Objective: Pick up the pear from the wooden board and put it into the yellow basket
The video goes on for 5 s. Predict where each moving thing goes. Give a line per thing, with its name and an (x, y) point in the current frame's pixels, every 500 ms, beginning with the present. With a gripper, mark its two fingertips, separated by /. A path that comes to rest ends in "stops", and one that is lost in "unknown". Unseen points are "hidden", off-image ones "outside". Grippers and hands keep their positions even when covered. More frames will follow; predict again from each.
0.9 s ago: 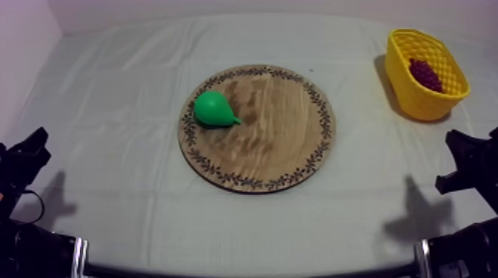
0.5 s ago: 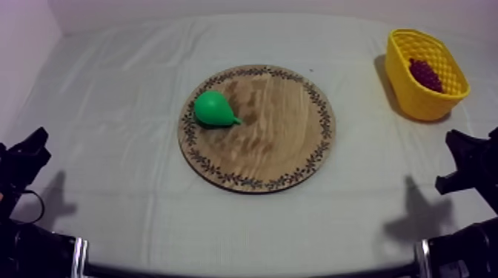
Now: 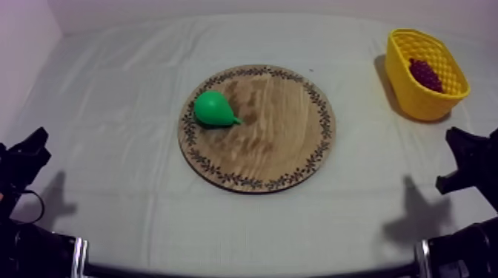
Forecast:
robot's right gripper: (452, 135)/(453, 135) (462, 91)/(463, 91) (437, 13)/(438, 13) outside outside (223, 19)/(223, 18) (218, 46)/(219, 45) (209, 75)/(225, 31) (212, 93)/(229, 44) (213, 112)/(229, 68) (215, 126)/(230, 86)

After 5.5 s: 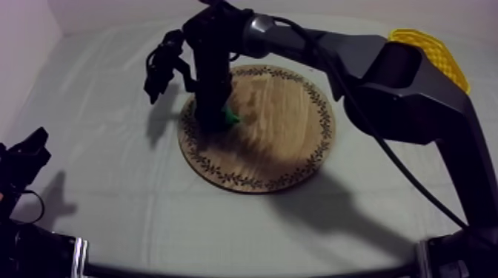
green toy pear: (215, 110) hidden hidden hidden hidden (425, 89) stops
robot's right gripper: (214, 123)/(225, 95) (232, 76)/(246, 48) outside outside (428, 38)/(456, 36) (412, 58)/(445, 52) (427, 33)/(457, 28) (449, 72)/(476, 62) (447, 136)/(464, 127) (454, 134)/(455, 133) (454, 133)/(454, 133)

